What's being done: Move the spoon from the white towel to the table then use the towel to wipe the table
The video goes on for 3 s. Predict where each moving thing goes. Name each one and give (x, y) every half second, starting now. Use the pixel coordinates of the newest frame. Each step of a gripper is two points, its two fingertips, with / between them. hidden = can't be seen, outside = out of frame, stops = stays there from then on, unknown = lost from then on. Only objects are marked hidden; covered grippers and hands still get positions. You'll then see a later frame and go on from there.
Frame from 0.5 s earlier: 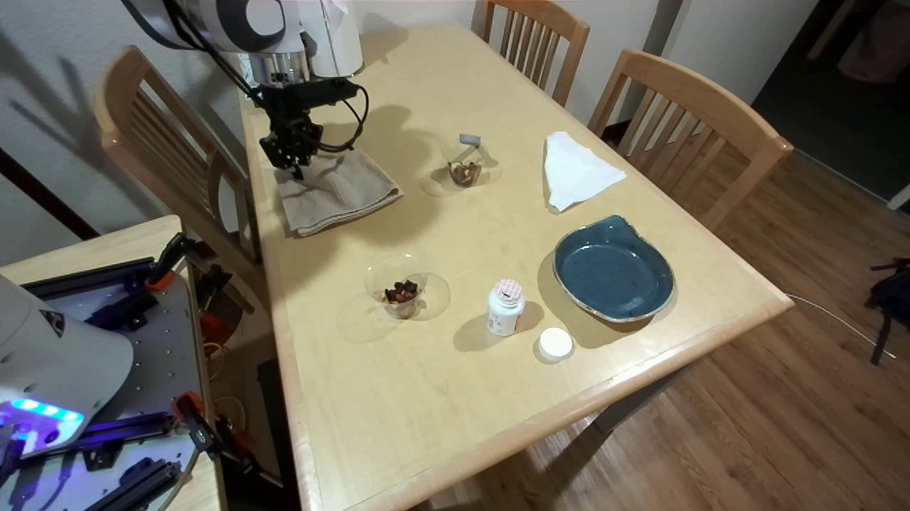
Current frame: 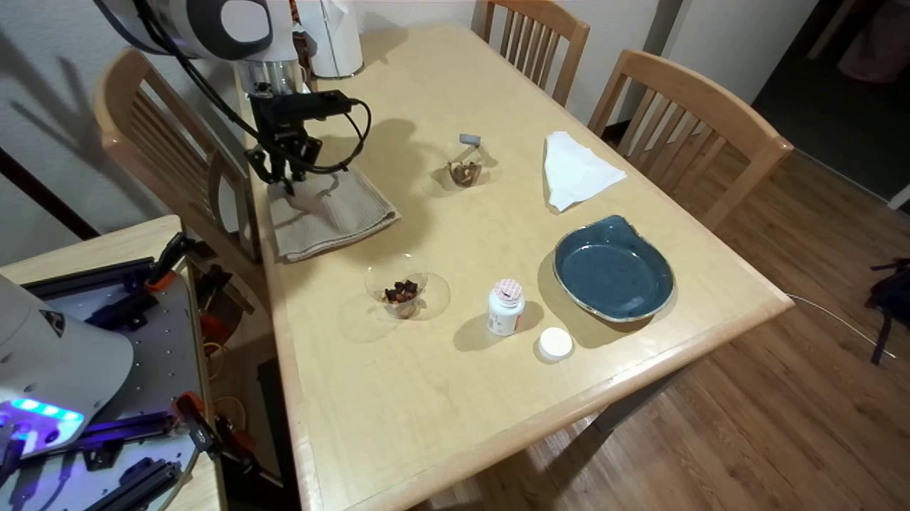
folded beige towel: (328, 214) (360, 232) (391, 250) (392, 246) (343, 224) (338, 220) (333, 215)
gripper: (299, 194)/(292, 196) (338, 211)/(332, 214) (375, 220)/(370, 225) (373, 219)/(368, 223) (318, 203)/(313, 207) (304, 195)/(299, 199) (328, 169)/(312, 180)

